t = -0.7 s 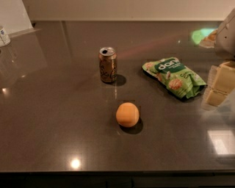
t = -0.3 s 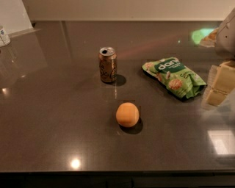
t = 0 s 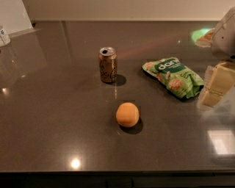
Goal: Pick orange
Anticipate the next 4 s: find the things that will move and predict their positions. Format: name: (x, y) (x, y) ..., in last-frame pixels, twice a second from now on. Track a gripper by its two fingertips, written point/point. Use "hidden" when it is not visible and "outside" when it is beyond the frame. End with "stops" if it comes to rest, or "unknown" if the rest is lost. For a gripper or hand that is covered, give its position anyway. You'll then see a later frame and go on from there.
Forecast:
orange: (127, 115) (127, 115) (127, 115) (127, 115) (127, 115) (127, 115) (128, 112) (131, 101) (136, 73)
robot gripper: (203, 108)/(197, 44) (186, 117)/(178, 53) (167, 125)/(158, 63) (151, 132)/(140, 73) (139, 136)/(130, 79) (134, 138)/(124, 87) (131, 129)/(124, 94) (132, 112)/(126, 89) (137, 85)/(131, 62)

